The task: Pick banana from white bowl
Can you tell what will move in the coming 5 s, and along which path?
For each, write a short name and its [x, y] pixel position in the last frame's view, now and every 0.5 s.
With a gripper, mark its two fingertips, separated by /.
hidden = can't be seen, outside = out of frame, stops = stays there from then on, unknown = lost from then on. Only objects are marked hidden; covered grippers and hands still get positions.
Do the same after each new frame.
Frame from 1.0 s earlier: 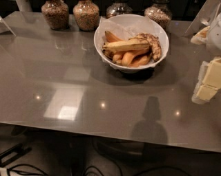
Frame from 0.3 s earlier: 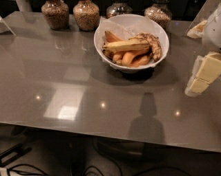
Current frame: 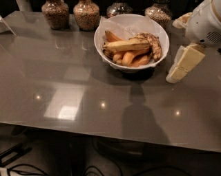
pale yellow banana: [126, 46] [126, 46] [126, 46] [126, 46] [126, 46] [126, 46] [126, 46] [127, 46] [129, 46] [134, 44] [142, 40]
robot gripper: [170, 80]/[174, 24] [158, 71]/[162, 18] [147, 65]/[152, 18] [137, 59]/[142, 20] [127, 53]/[133, 22] [123, 53]/[128, 27] [119, 53]/[123, 32] [121, 52]/[123, 37] [123, 52]/[126, 39] [129, 50]/[132, 38] [137, 47]/[138, 35]

